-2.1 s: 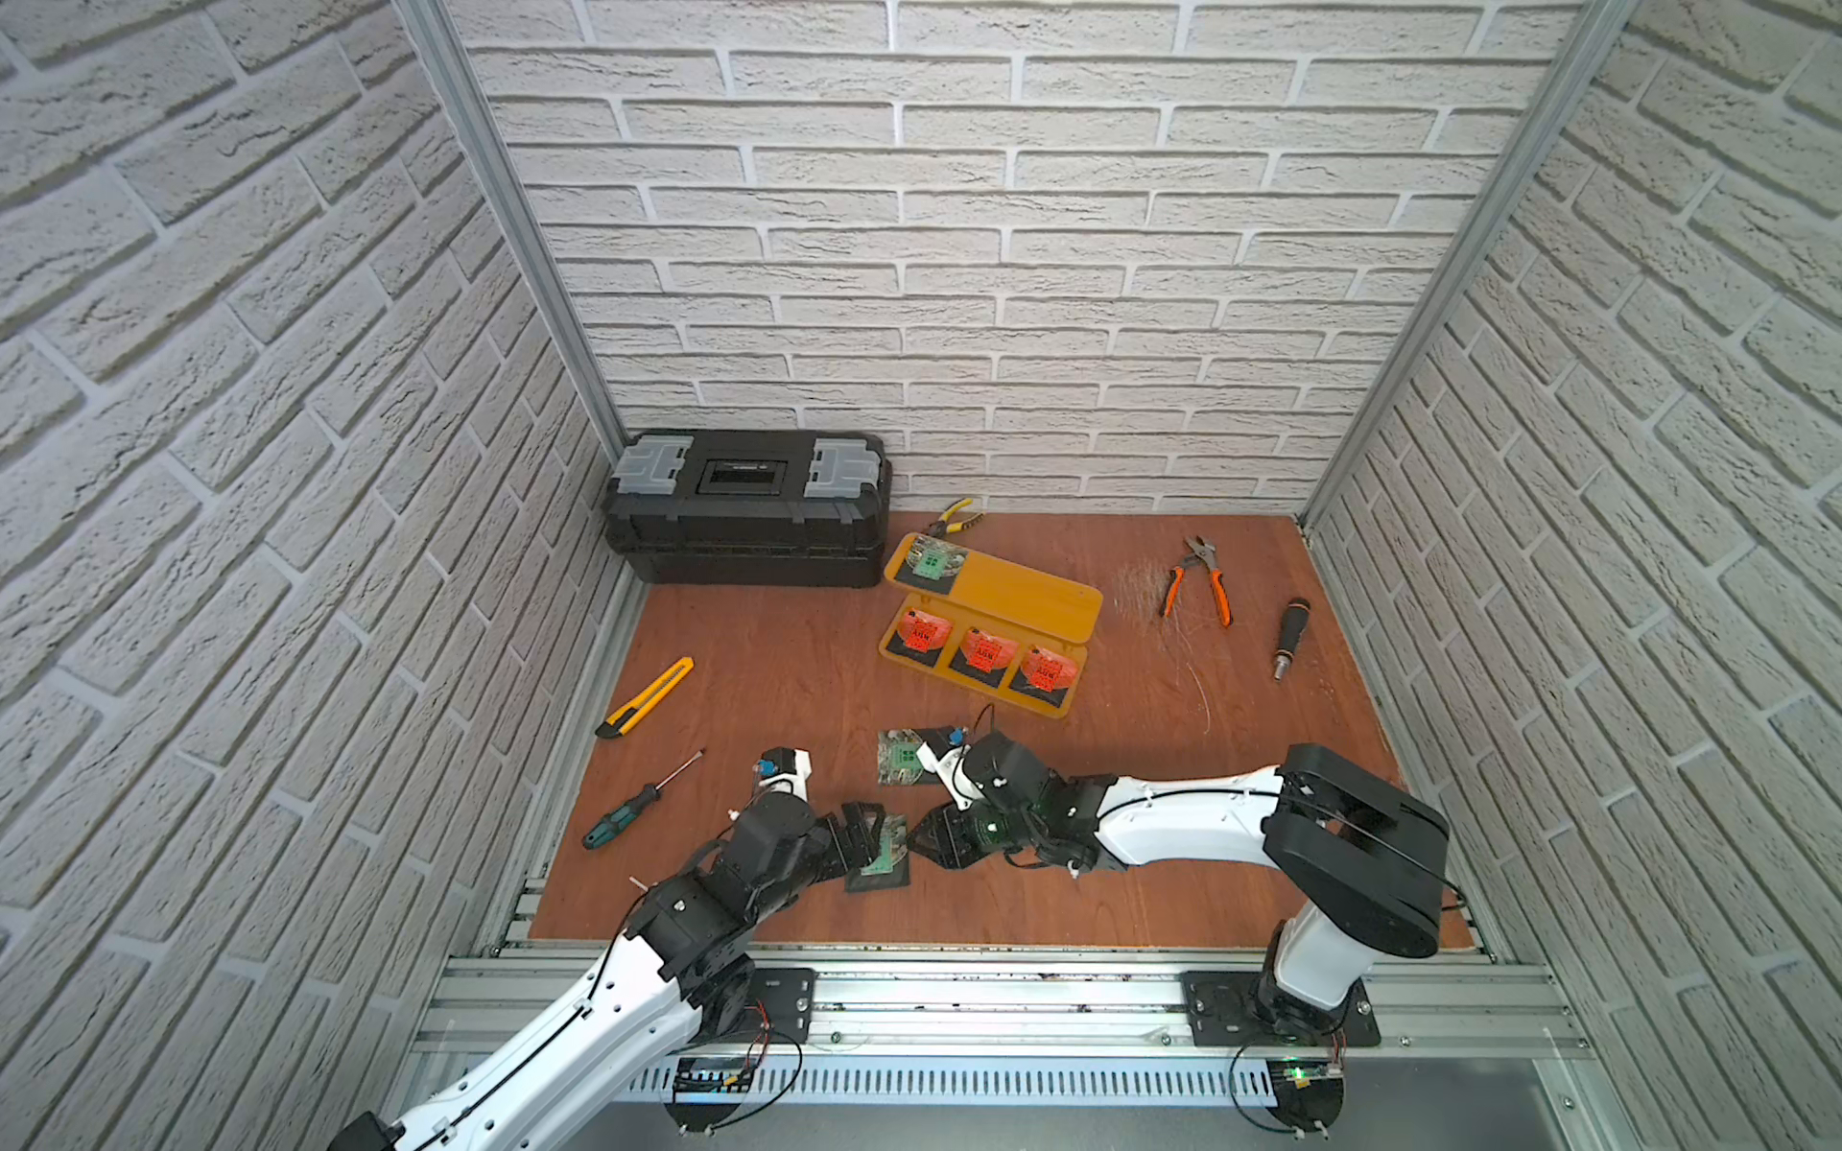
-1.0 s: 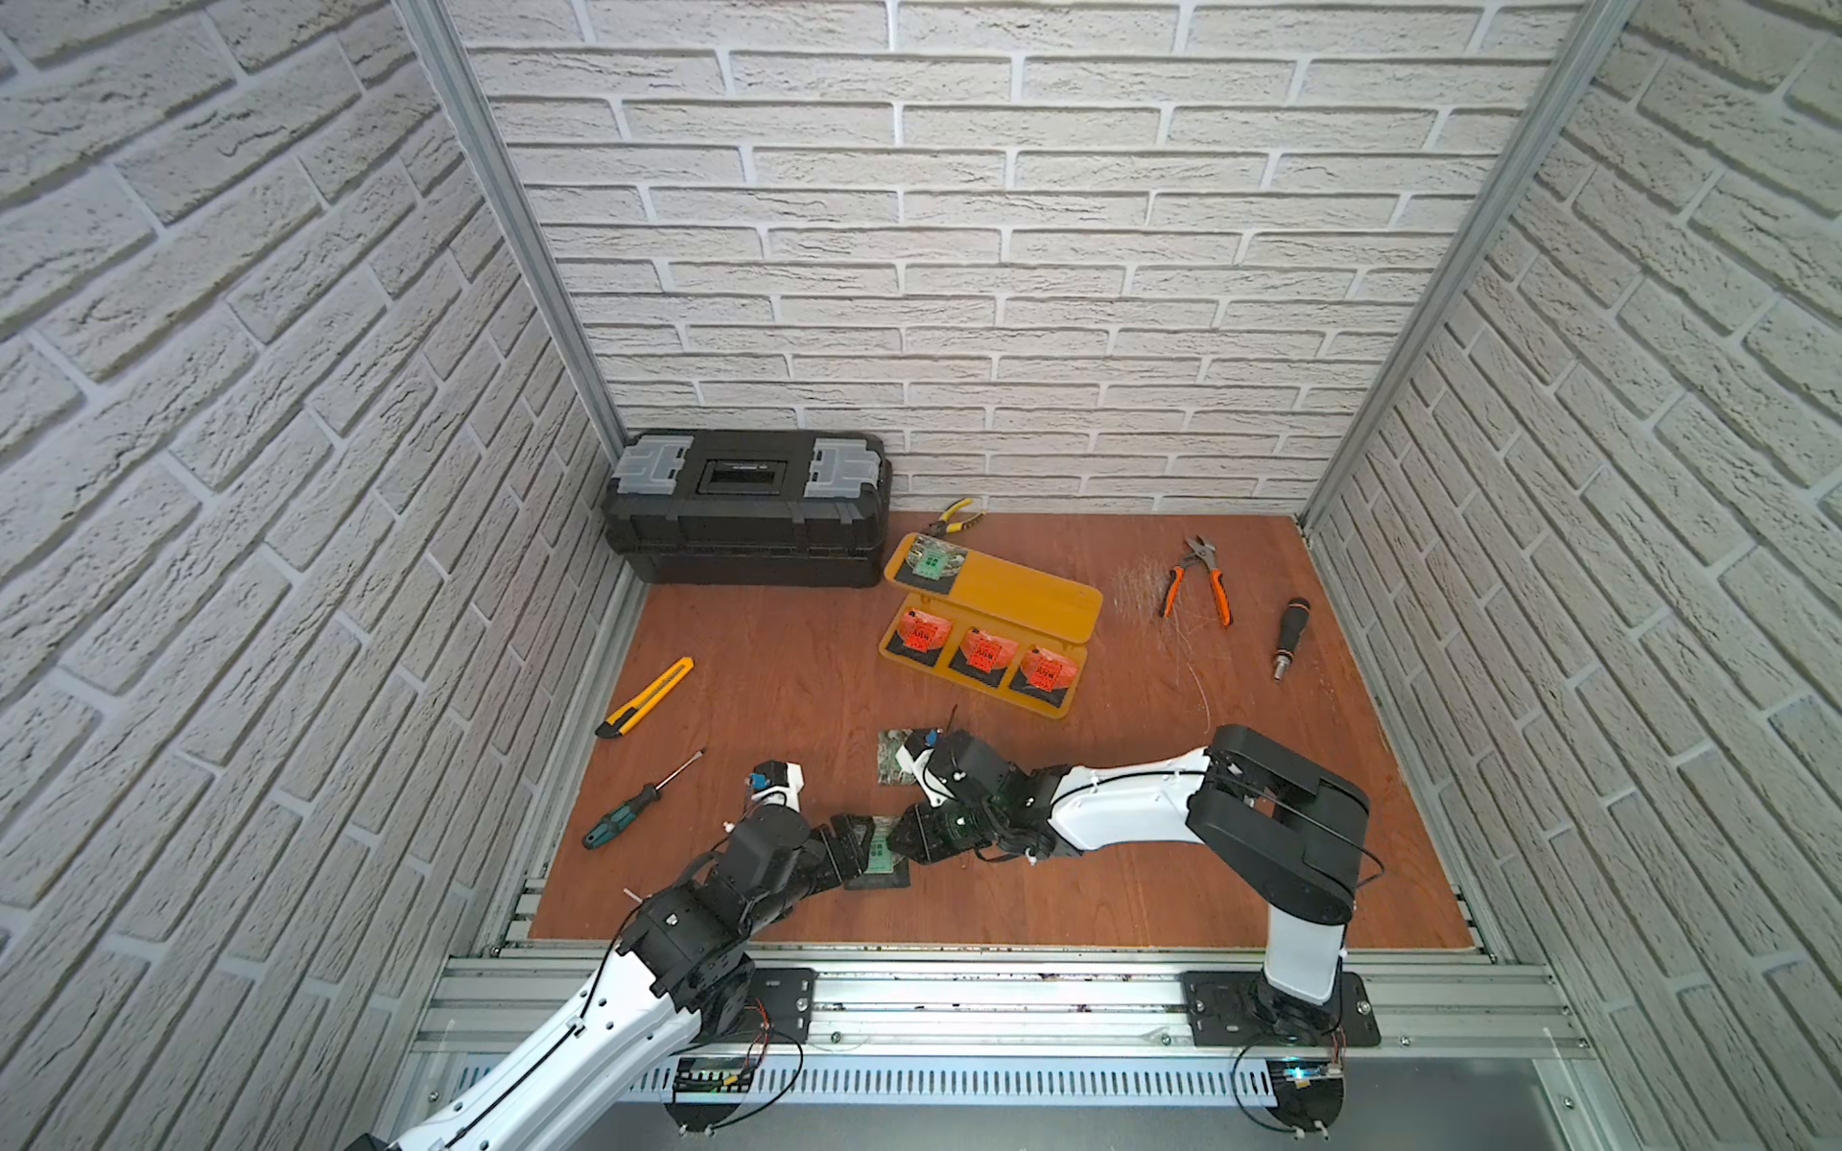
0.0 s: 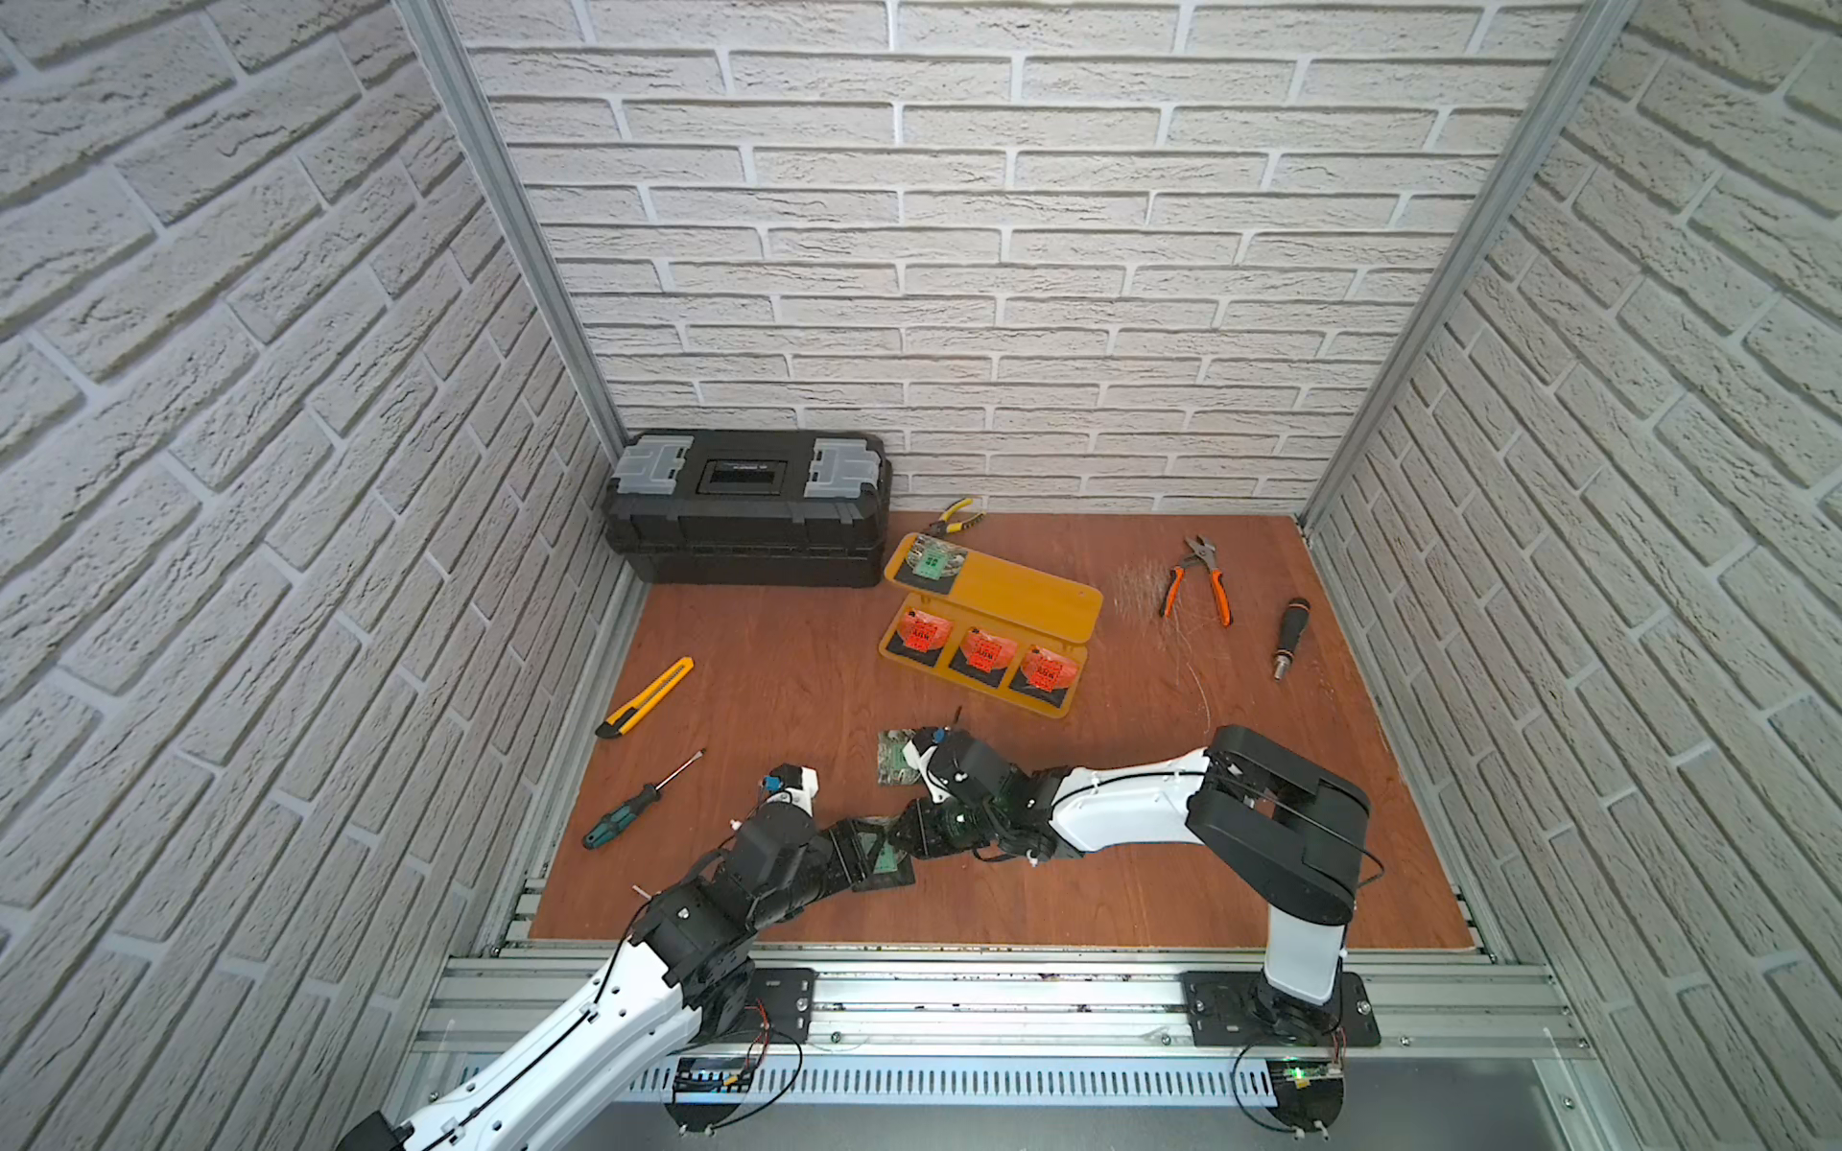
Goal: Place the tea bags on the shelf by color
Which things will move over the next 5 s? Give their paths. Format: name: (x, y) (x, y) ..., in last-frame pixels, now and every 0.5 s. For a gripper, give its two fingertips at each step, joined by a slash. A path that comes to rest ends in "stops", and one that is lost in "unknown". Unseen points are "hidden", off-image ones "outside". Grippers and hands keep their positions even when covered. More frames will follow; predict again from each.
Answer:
green tea bag: (881, 852) (883, 851) (879, 849) (878, 845) (880, 824) (902, 756) (933, 668) (965, 608) (982, 585) stops
robot's left gripper: (850, 852)/(885, 837) (850, 861)/(884, 845) (866, 850)/(873, 846) (868, 840)/(870, 839) (866, 827)/(867, 826) (889, 751)/(891, 751) (924, 658)/(925, 658) (958, 600)/(960, 600) (979, 571)/(981, 571) stops
robot's right gripper: (889, 839)/(901, 837) (889, 839)/(901, 837) (889, 838)/(901, 836) (894, 836)/(913, 832) (931, 811)/(955, 800) (994, 794)/(1021, 779) (1026, 792)/(1054, 777) (1059, 794)/(1088, 781) (1102, 804)/(1131, 794) stops

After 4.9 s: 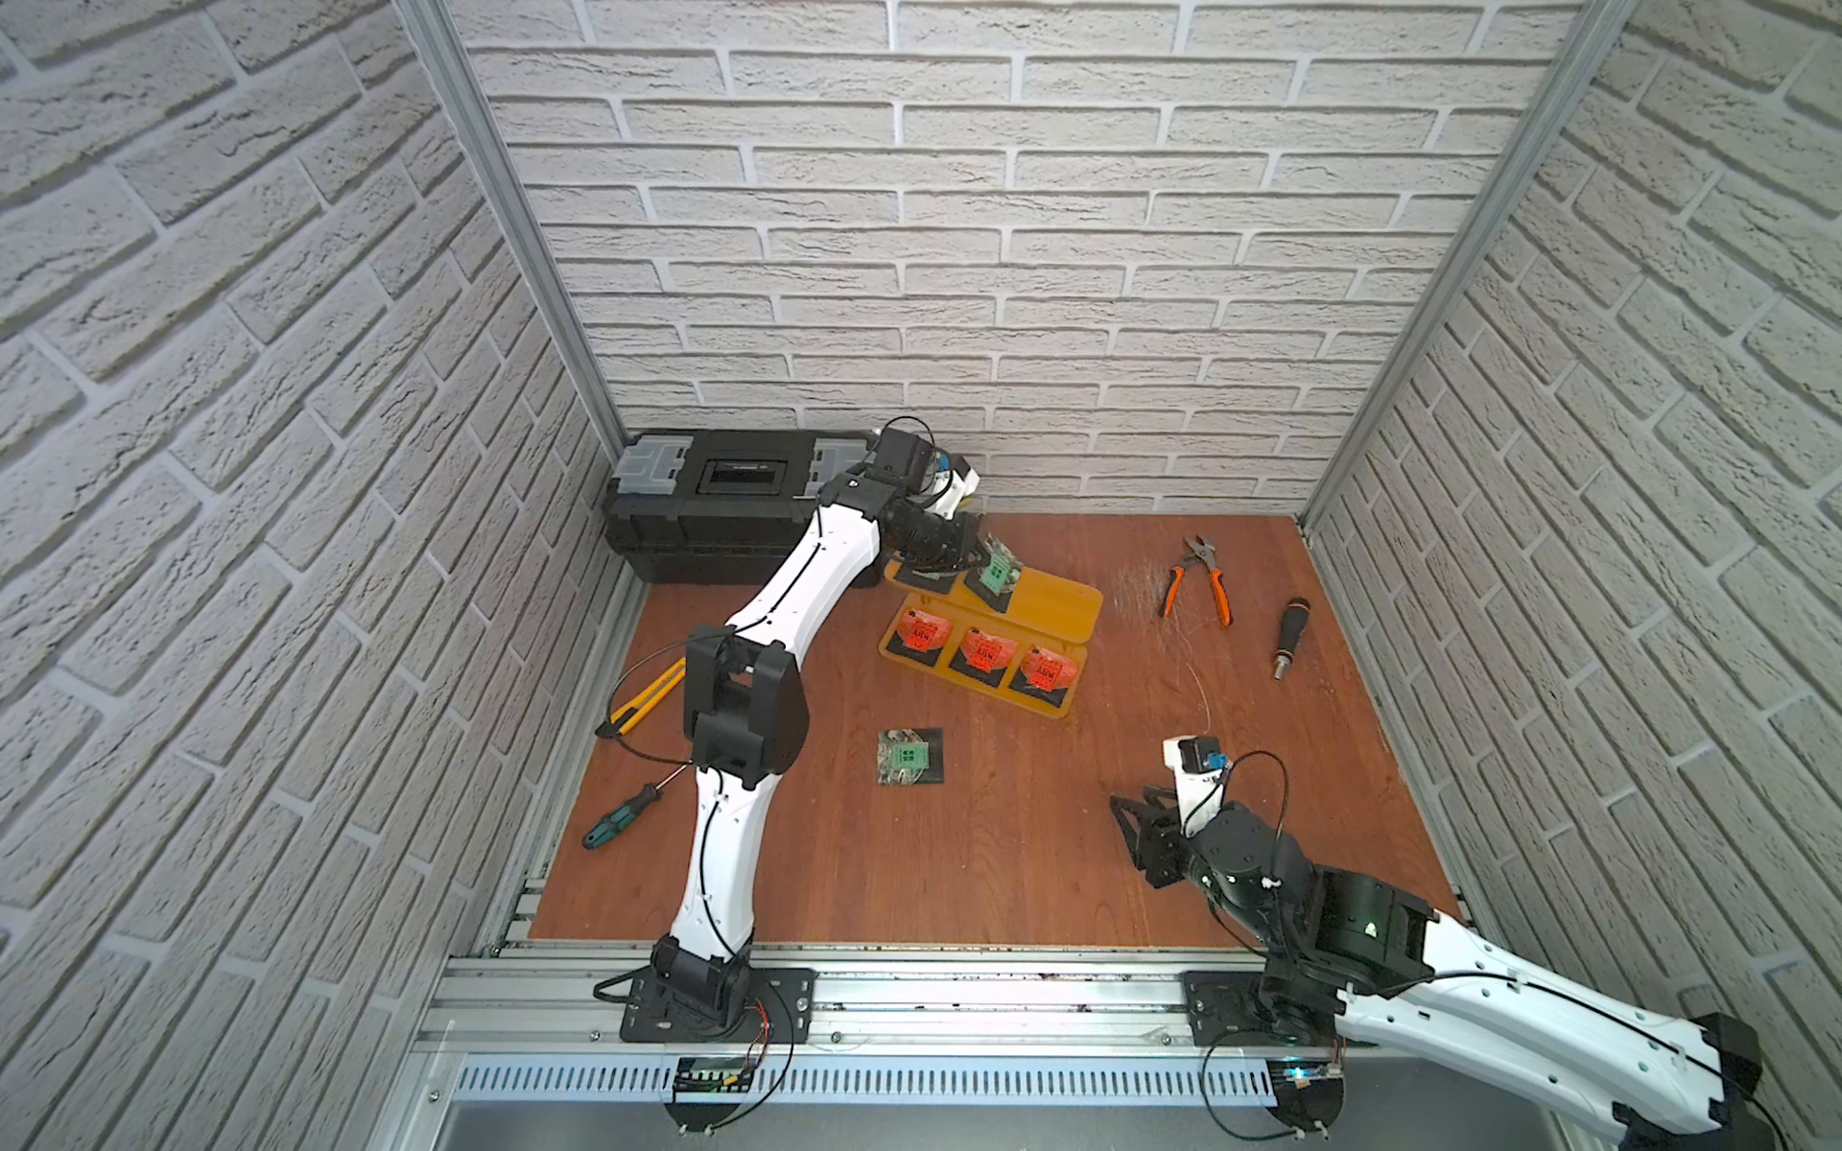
robot's left gripper: (989, 559)/(990, 559) (986, 565)/(992, 564) (979, 565)/(992, 564) (972, 563)/(990, 561) (954, 567)/(985, 566) (916, 642)/(962, 641) (867, 713)/(919, 707) (862, 735)/(913, 726) (872, 748)/(922, 739) (899, 742)/(948, 736) (938, 741)/(985, 740)
robot's right gripper: (1112, 803)/(1143, 794) (1115, 803)/(1146, 794) (1116, 803)/(1147, 794) (1115, 803)/(1147, 794) (1098, 810)/(1131, 800) (1049, 813)/(1080, 800) (1004, 815)/(1035, 801) (996, 813)/(1026, 801) (997, 810)/(1027, 798) (1002, 806)/(1033, 795) (1015, 807)/(1046, 797)

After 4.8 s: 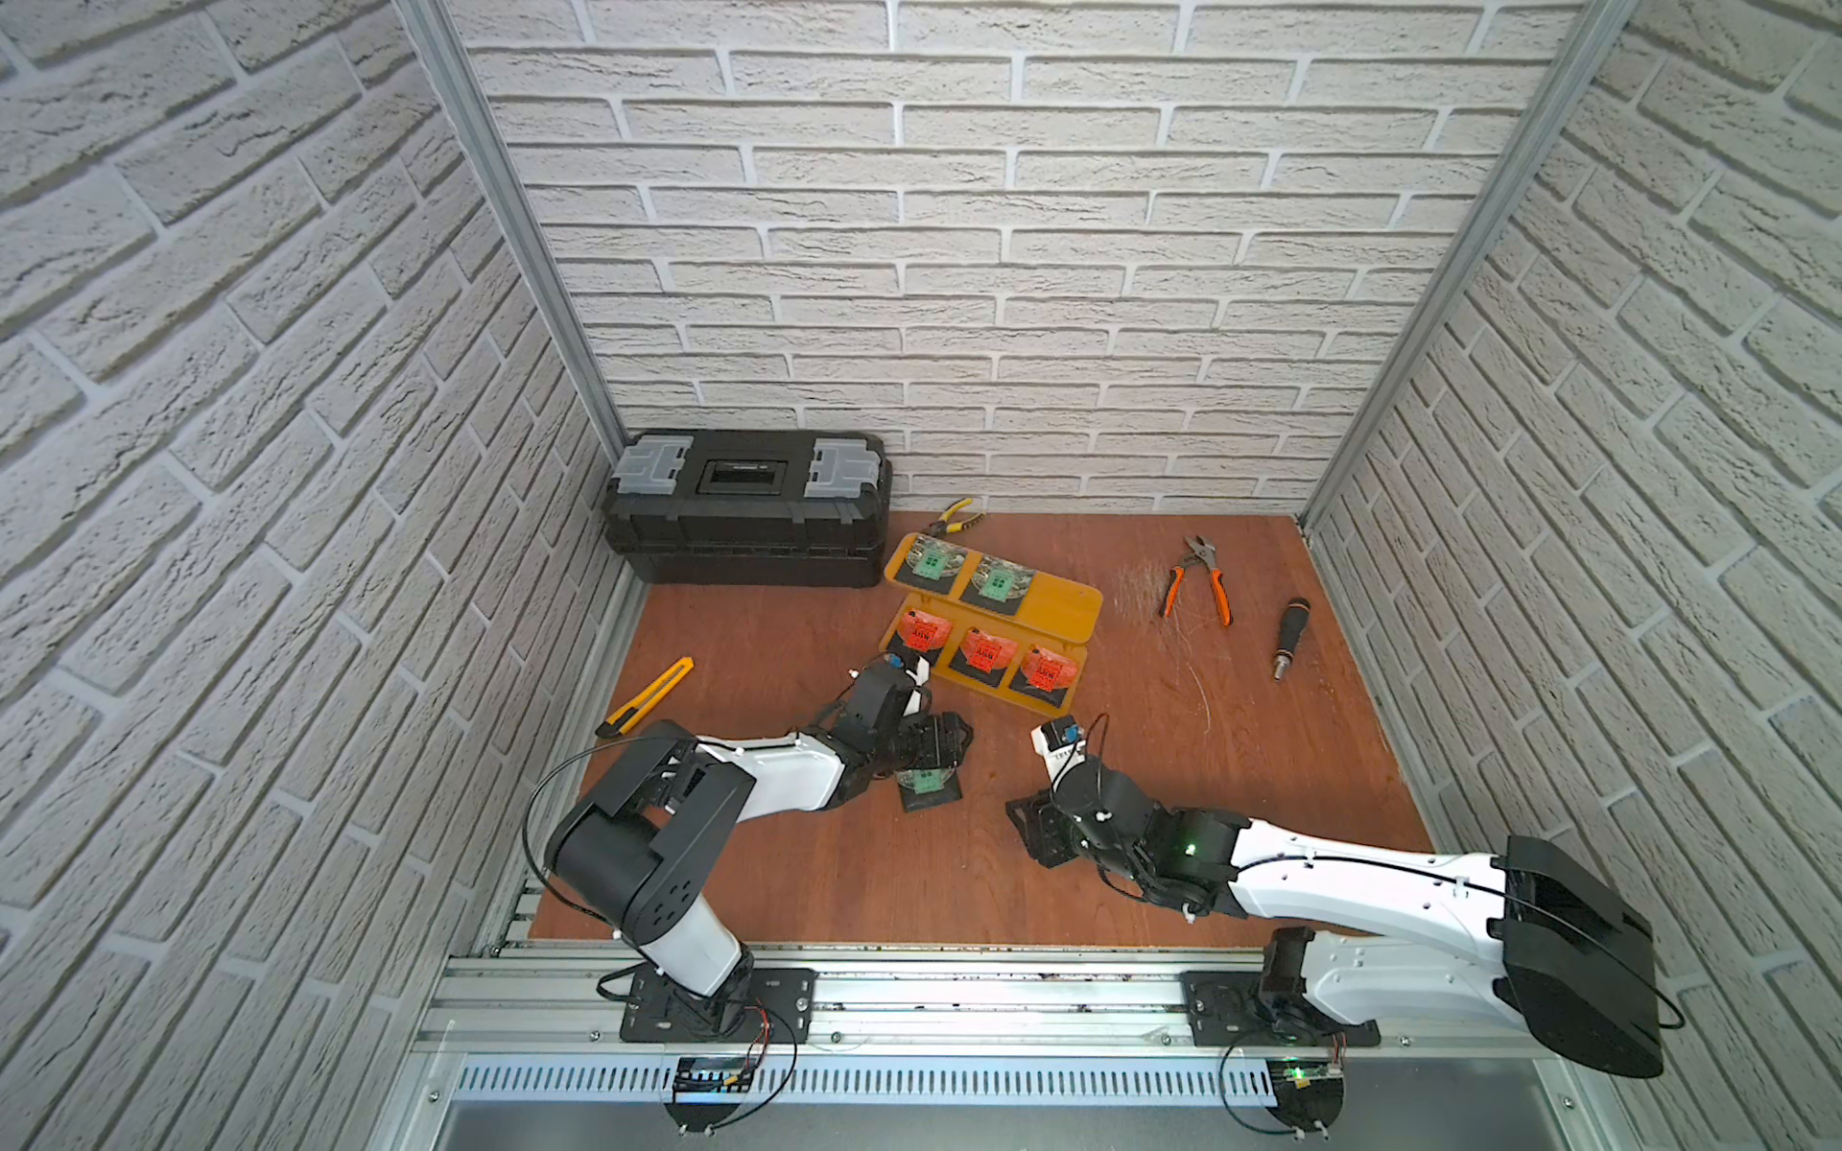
robot's left gripper: (924, 738)/(972, 736) (936, 742)/(984, 740) (910, 738)/(960, 735) (885, 762)/(937, 755) (896, 761)/(944, 755) (908, 759)/(954, 754) (897, 753)/(945, 745) (870, 768)/(919, 759) (858, 794)/(907, 782) (873, 793)/(917, 780) (890, 792)/(926, 780)
robot's right gripper: (1008, 807)/(1039, 796) (1013, 811)/(1043, 801) (991, 822)/(1018, 813) (970, 801)/(994, 795) (973, 787)/(991, 784) (968, 780)/(983, 778) (960, 776)/(972, 775) stops

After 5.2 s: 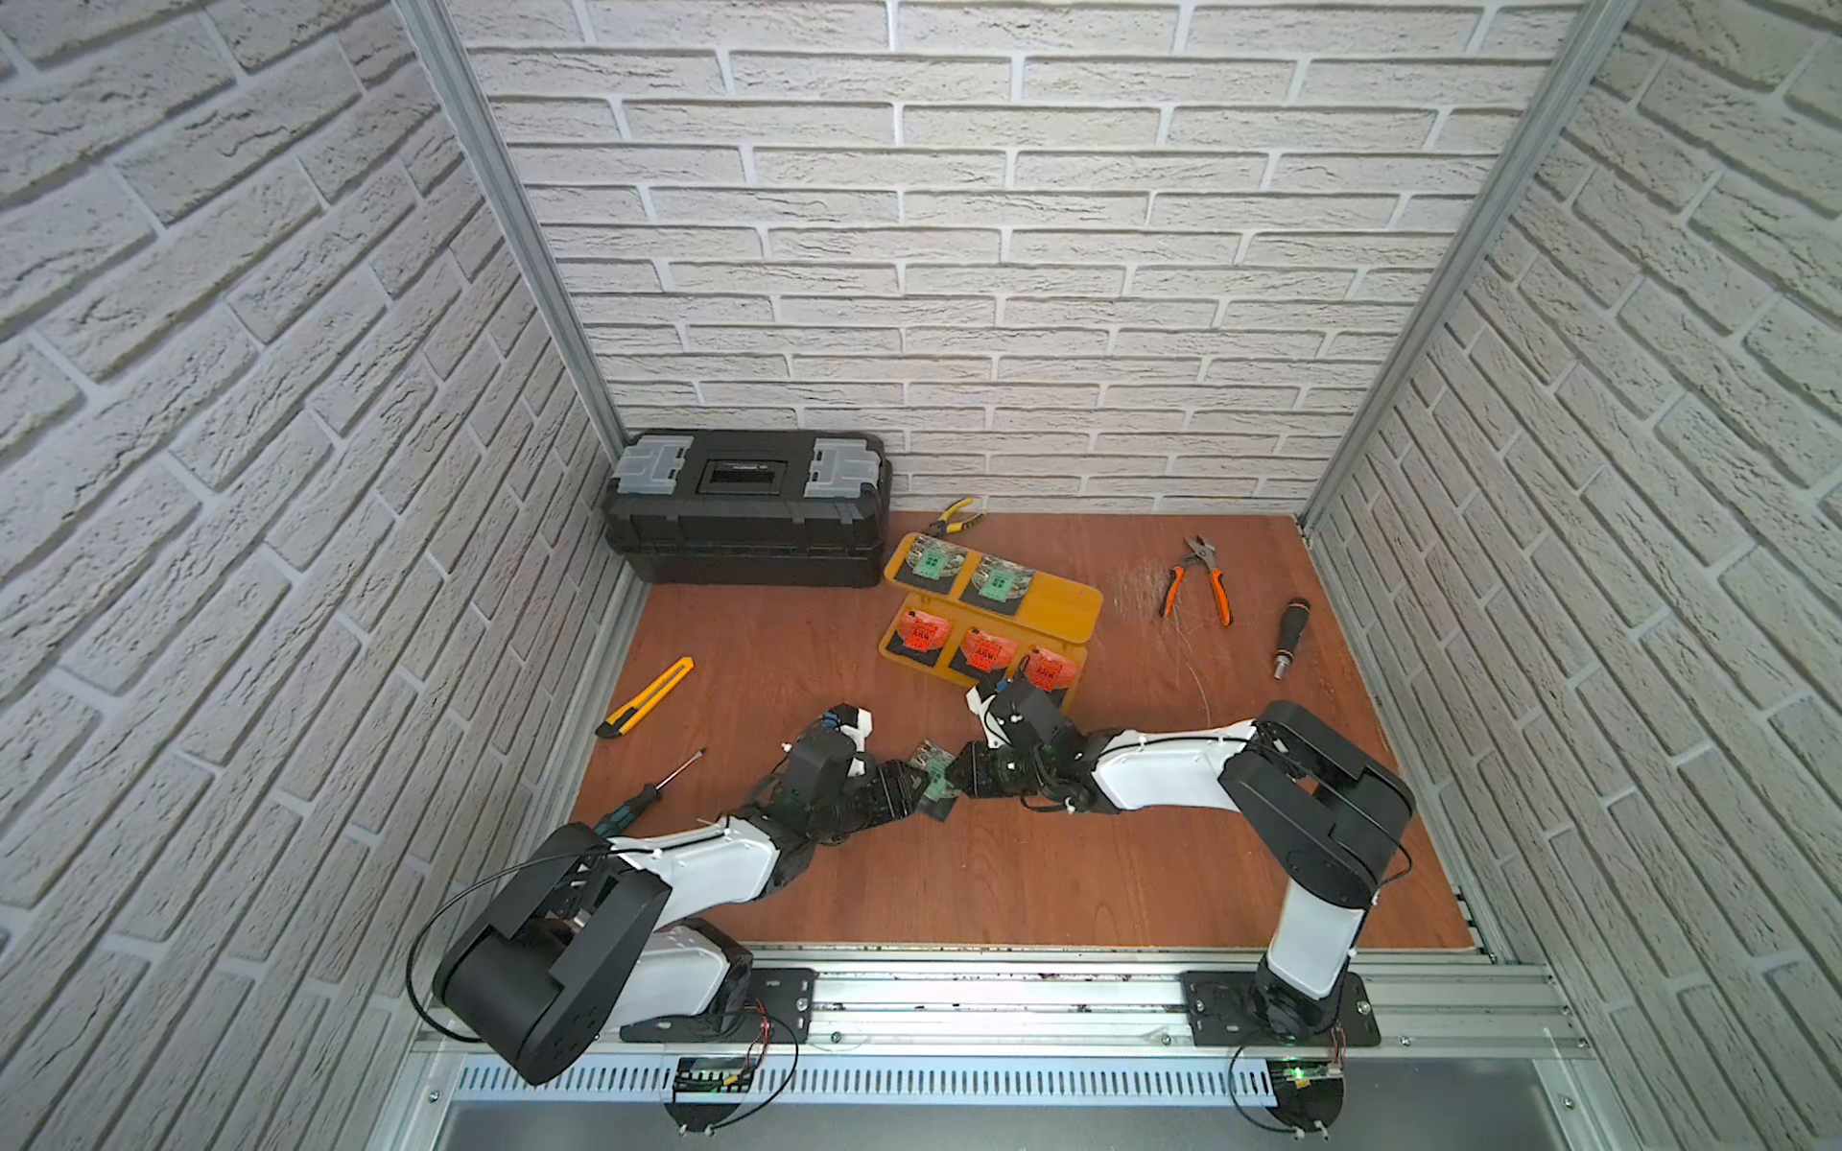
green tea bag: (932, 783) (932, 783) (932, 783) (932, 780) (932, 780) (932, 780) (921, 761) (934, 725) (989, 668) (1036, 622) (1066, 596)
robot's left gripper: (896, 792)/(928, 781) (900, 794)/(924, 786) (897, 790)/(916, 783) (898, 788)/(911, 783) (903, 785)/(904, 785) (902, 786)/(903, 786) (904, 767)/(905, 767) (914, 731)/(915, 731) (970, 673)/(972, 673) (1022, 622)/(1023, 623) (1053, 594)/(1055, 595)
robot's right gripper: (948, 773)/(958, 773) (947, 772)/(958, 772) (948, 772)/(958, 772) (948, 772)/(959, 772) (948, 772)/(959, 772) (956, 776)/(973, 776) (988, 753)/(1014, 747) (1059, 751)/(1091, 743) (1108, 761)/(1143, 755) (1135, 767)/(1171, 762) (1151, 772)/(1188, 768)

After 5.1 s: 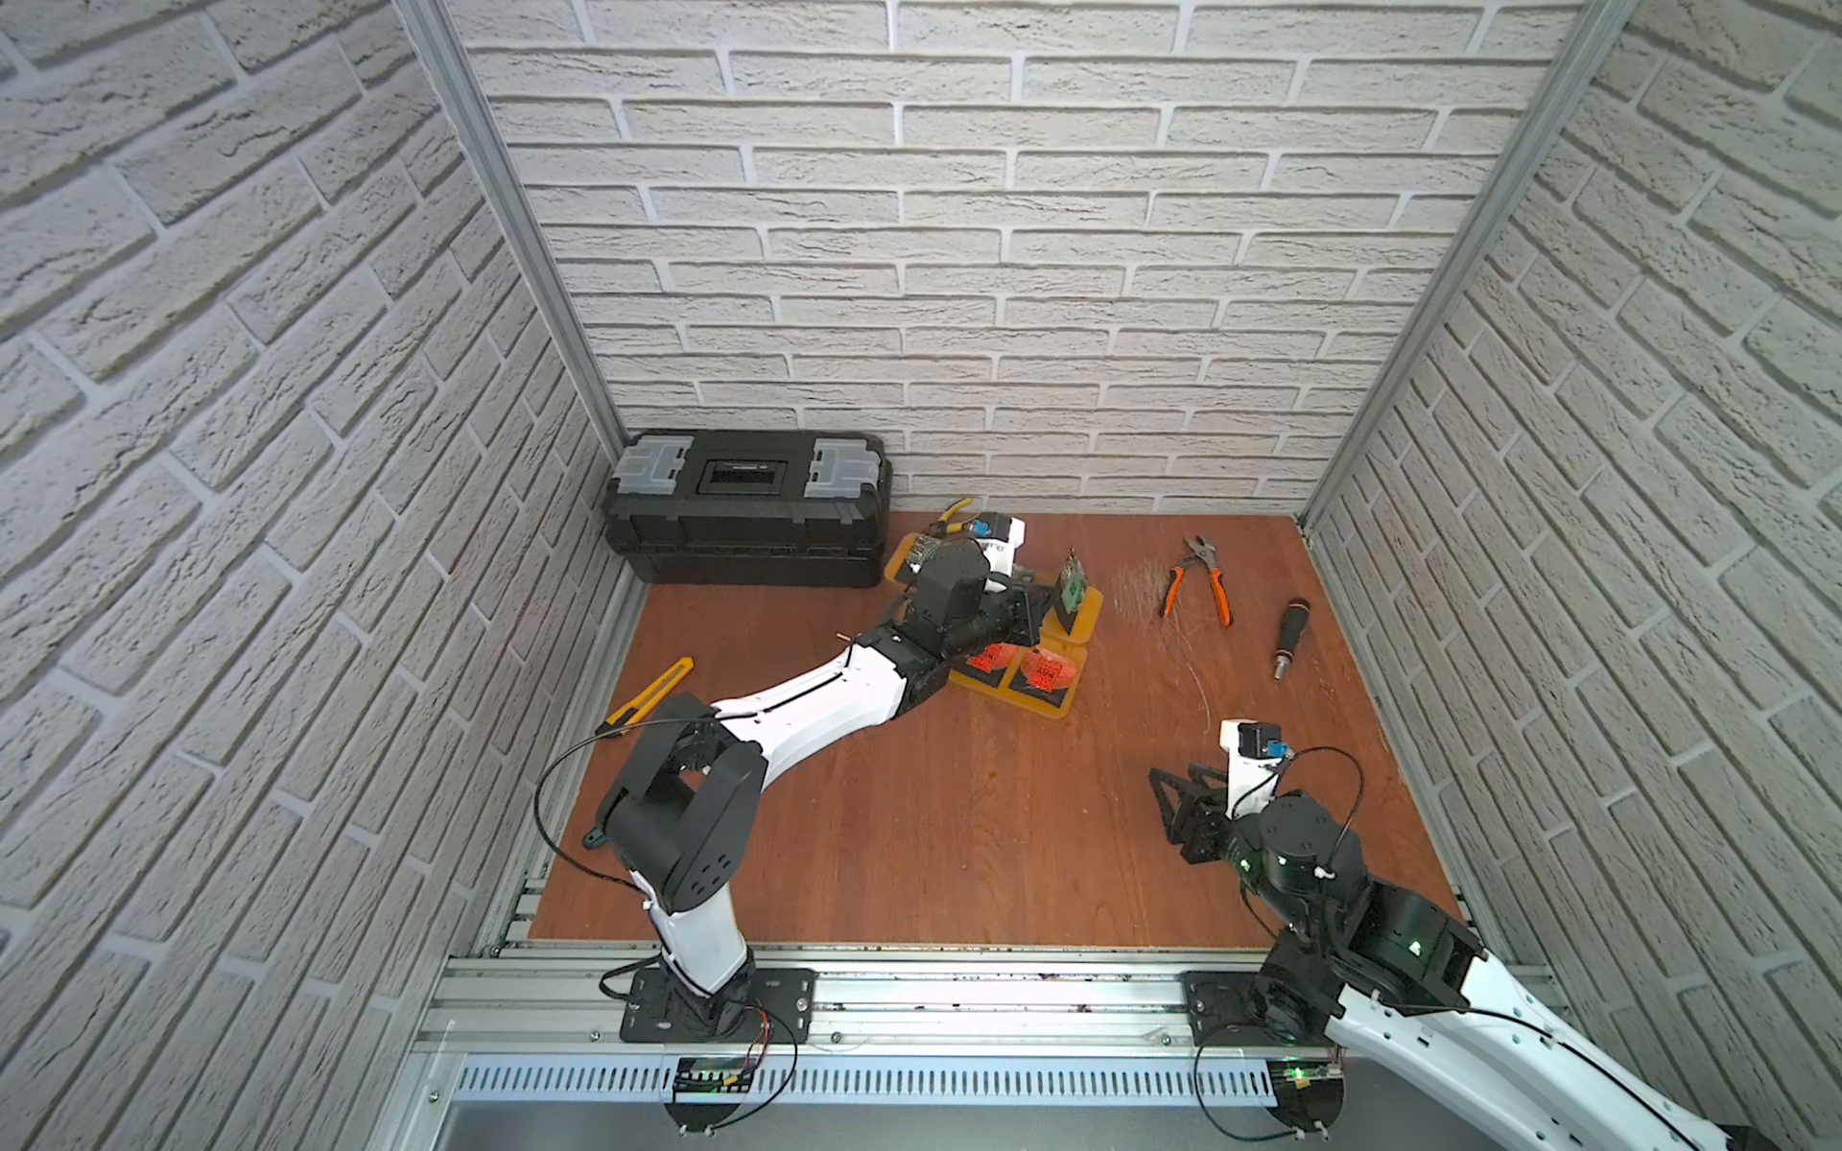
robot's left gripper: (1057, 593)/(1058, 593) (1059, 602)/(1061, 602) (1040, 605)/(1041, 605) (1036, 606)/(1037, 605) (1027, 604)/(1038, 602) (1023, 602)/(1040, 599) (1000, 579)/(1049, 575) (857, 657)/(925, 657) (748, 677)/(825, 680) (666, 690)/(743, 678) (695, 689)/(764, 686)
robot's right gripper: (1153, 773)/(1190, 769) (1156, 776)/(1193, 772) (1157, 775)/(1194, 772) (1158, 775)/(1195, 772) (1158, 775)/(1195, 772) (1155, 776)/(1194, 773) (1122, 788)/(1190, 780) (1135, 763)/(1209, 760) (1154, 738)/(1231, 737) (1178, 702)/(1255, 705) (1186, 683)/(1261, 686)

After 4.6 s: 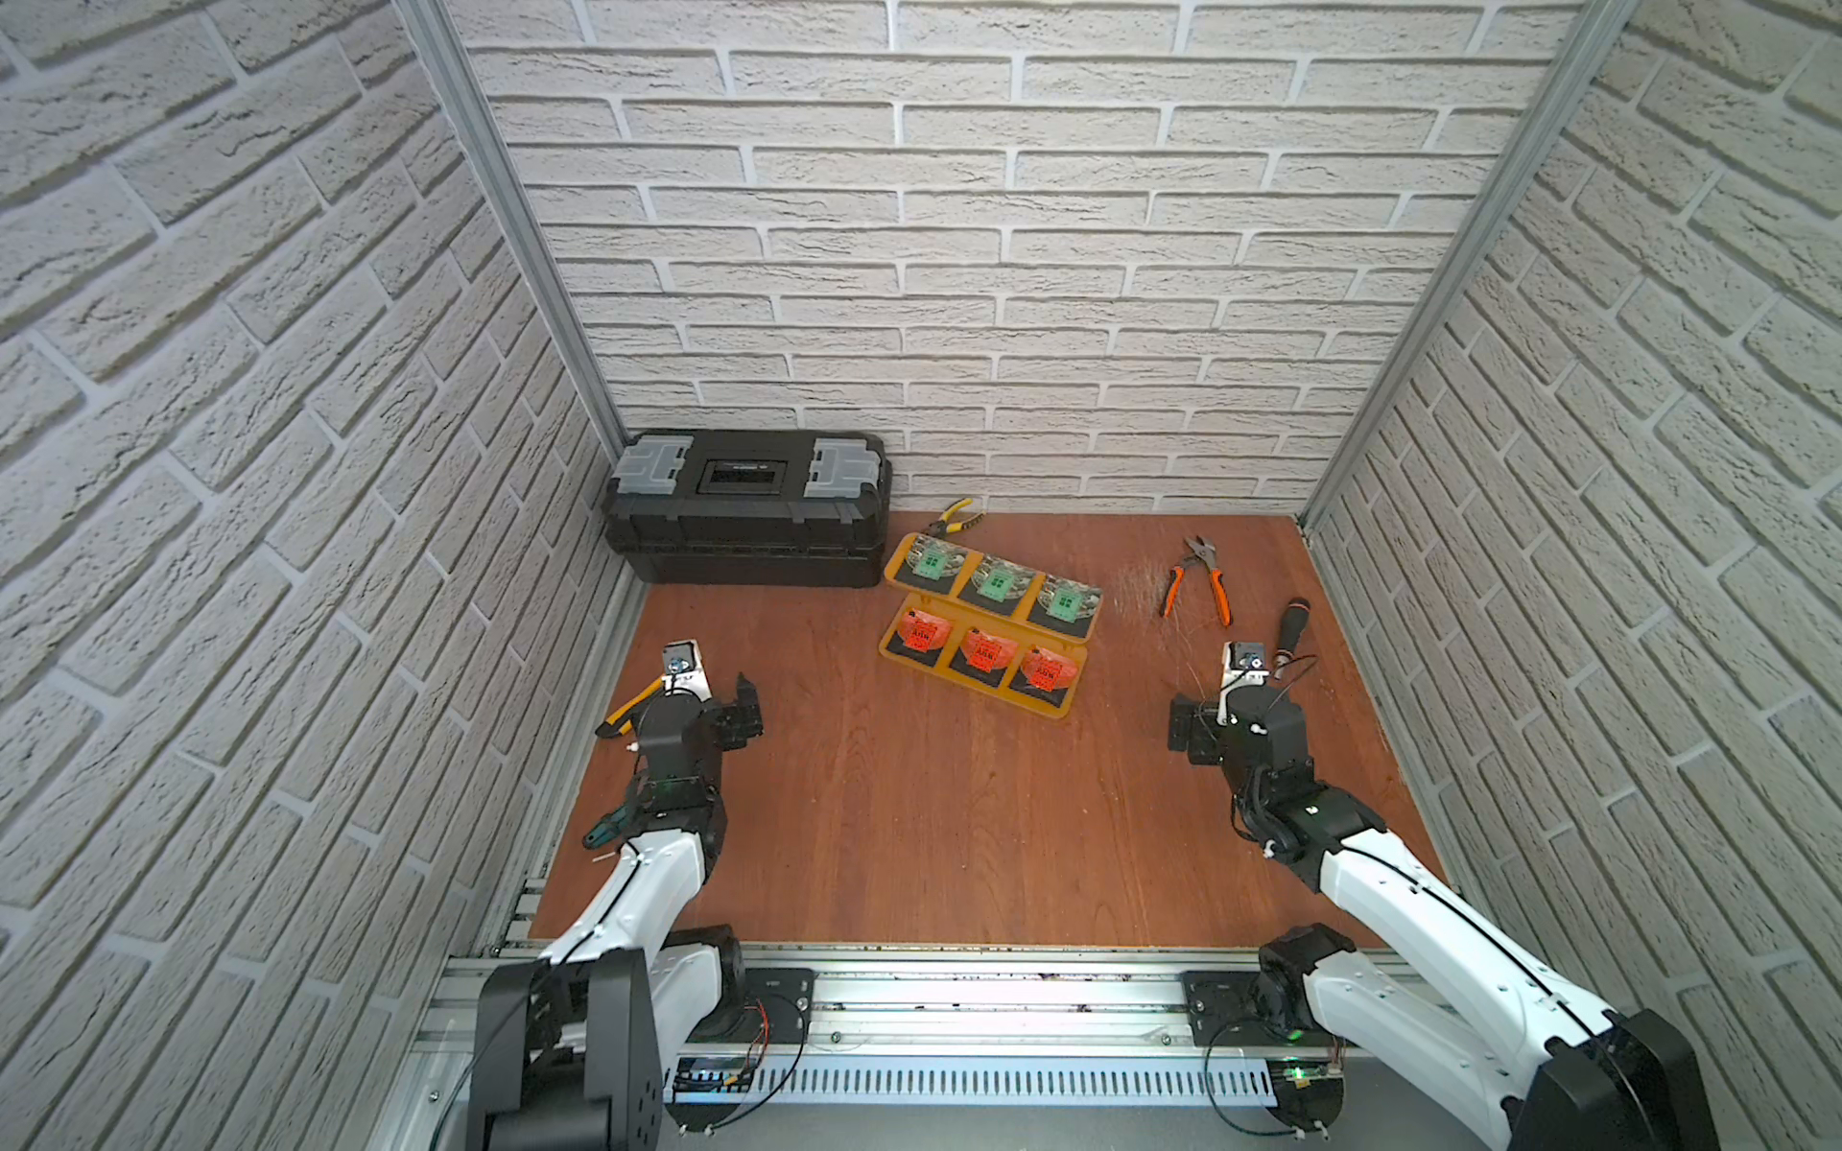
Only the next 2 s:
robot's left gripper: (665, 691)/(741, 679) (698, 685)/(766, 682) (704, 666)/(773, 668) stops
robot's right gripper: (1180, 697)/(1257, 700) (1188, 682)/(1263, 685) (1185, 675)/(1255, 679) (1174, 669)/(1240, 670) (1169, 667)/(1235, 666)

